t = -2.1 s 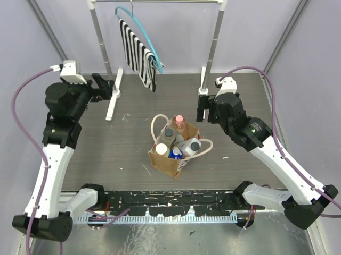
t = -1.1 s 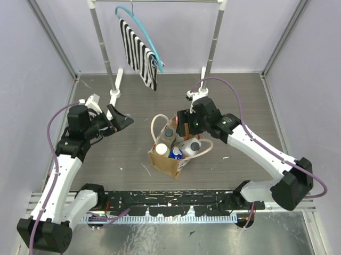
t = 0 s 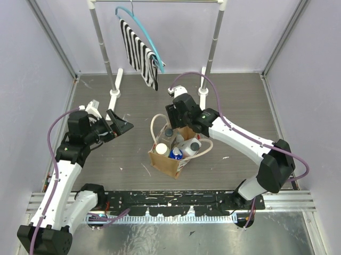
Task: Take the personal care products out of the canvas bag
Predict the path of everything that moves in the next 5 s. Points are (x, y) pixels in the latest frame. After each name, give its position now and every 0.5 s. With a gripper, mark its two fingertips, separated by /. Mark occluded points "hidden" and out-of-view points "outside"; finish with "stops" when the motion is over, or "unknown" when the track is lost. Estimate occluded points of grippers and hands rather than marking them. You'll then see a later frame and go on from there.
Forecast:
peach bottle with pink cap: (180, 129) (183, 125) (195, 115) (216, 115) (226, 124) (225, 122) (226, 122) (226, 122) (226, 122) hidden hidden
clear bottle with dark cap: (168, 139) (168, 139) (168, 139) (168, 139) (168, 139) (168, 139) (168, 139) (168, 139) (171, 134) (179, 124) (192, 124)
robot's left gripper: (121, 132)/(132, 125) (119, 134)/(131, 127) (117, 136)/(129, 129) (115, 139)/(128, 132) (115, 140)/(128, 133) (116, 140)/(128, 133) (119, 142)/(132, 135) (120, 142)/(133, 135) (120, 143)/(134, 136) (119, 144)/(133, 138) (120, 149)/(134, 141)
robot's right gripper: (172, 121)/(182, 117) (178, 117)/(184, 114) (189, 91)/(197, 89) (221, 90)/(229, 90) (225, 107)/(235, 108) (199, 99)/(217, 97) (167, 127)/(176, 121) (163, 136)/(171, 130) (168, 132)/(175, 127) (176, 96)/(184, 92) (202, 87)/(211, 85)

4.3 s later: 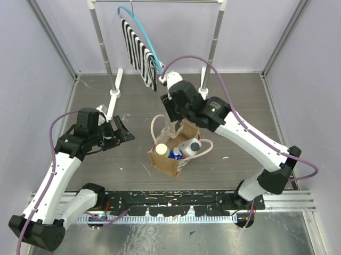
clear bottle with dark cap: (174, 124) (187, 124) (200, 123) (207, 125) (206, 127) hidden hidden hidden (206, 127) (206, 127) hidden
white bottle with dark cap: (189, 148) (189, 148) (189, 148) (189, 148) (189, 148) (189, 149) (189, 150) (189, 152) (189, 152) (188, 151) (196, 140)
robot's left gripper: (120, 144)/(134, 137) (119, 145)/(133, 139) (119, 149)/(134, 142) (119, 149)/(133, 142) (130, 137)/(147, 136) (151, 142)/(170, 146) (153, 141)/(173, 145) (156, 143)/(175, 147) (157, 143)/(177, 147) stops
robot's right gripper: (169, 111)/(177, 107) (193, 84)/(202, 81) (205, 103)/(213, 101) (203, 112)/(217, 110) (184, 108)/(196, 105) (183, 137)/(194, 135) (184, 144)/(199, 141) (185, 148)/(201, 147) (184, 155)/(202, 149) (186, 155)/(201, 148) (187, 130)/(205, 123)

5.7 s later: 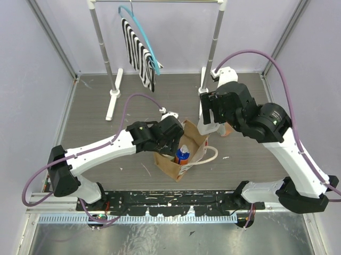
white bottle with dark cap: (210, 122) (219, 130) (227, 138) (224, 146) (220, 151) (218, 151) stops
green bottle with cream cap: (167, 155) (168, 155) (168, 155) (167, 151) (153, 141) (136, 134) (134, 142) (132, 149) stops
orange bottle with blue top: (182, 157) (183, 157) (184, 156) (183, 151) (179, 151) stops
robot's left gripper: (161, 148)/(175, 152) (170, 146)/(186, 153) (160, 145)/(174, 151) (162, 148)/(171, 152) (150, 124)/(162, 127) (112, 113)/(124, 113) (118, 128)/(128, 128) (123, 138)/(133, 136) (123, 138)/(138, 135) (118, 122)/(135, 118) (133, 121)/(150, 120)
robot's right gripper: (204, 111)/(225, 106) (220, 117)/(242, 112) (221, 126)/(243, 122) (217, 139)/(236, 136) (216, 143)/(234, 142) (212, 140)/(229, 140) (210, 139)/(229, 139) (209, 127)/(231, 128) (180, 124)/(199, 119) (175, 147)/(192, 143) (172, 154)/(185, 151)

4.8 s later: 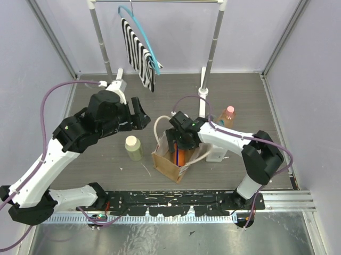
orange bottle with blue top: (179, 151) (178, 148) (182, 128) (200, 117) hidden hidden hidden (250, 127) (250, 130) (250, 132) (250, 134)
robot's left gripper: (132, 119)/(149, 118) (132, 122)/(149, 121) (144, 129)/(159, 130) (170, 141)/(183, 144) (177, 150)/(188, 153) (176, 156)/(186, 158) (176, 158)/(185, 160) (173, 160)/(185, 163) stops
robot's right gripper: (172, 152)/(189, 149) (173, 153)/(183, 151) (176, 124)/(188, 122) (201, 106)/(215, 105) (216, 95)/(229, 97) (232, 87)/(245, 90) (247, 100)/(259, 105) (248, 121)/(259, 127) (250, 130)/(259, 137) (250, 131)/(259, 138) (246, 130)/(256, 137)

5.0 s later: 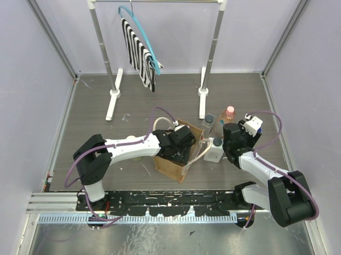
robot's left gripper: (173, 159)/(186, 162) (173, 159)/(186, 161) (172, 158)/(185, 161) (172, 158)/(184, 161) (175, 149)/(190, 153) (178, 151)/(193, 155) (182, 151)/(182, 151) (168, 145)/(173, 146) (148, 132)/(159, 132) (140, 131)/(157, 132) (154, 130)/(154, 130)
robot's right gripper: (247, 130)/(256, 137) (247, 130)/(257, 136) (244, 123)/(257, 132) (243, 121)/(260, 131) (249, 102)/(269, 113) (248, 103)/(269, 112) (246, 105)/(267, 113) (225, 96)/(243, 98) (170, 133)/(184, 130) (173, 157)/(188, 154) (170, 158)/(186, 156)

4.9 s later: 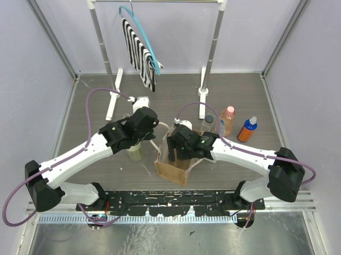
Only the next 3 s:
robot's left gripper: (150, 130)/(153, 130) (154, 134)/(154, 134) (153, 135)/(153, 135) (151, 137)/(151, 137) (141, 137)/(157, 136) (115, 115)/(136, 112) (90, 102)/(110, 96)
robot's right gripper: (170, 158)/(185, 155) (171, 166)/(187, 163) (174, 169)/(185, 167) (176, 155)/(176, 155) (173, 140)/(189, 136) (190, 98)/(211, 96) (206, 74)/(225, 76)

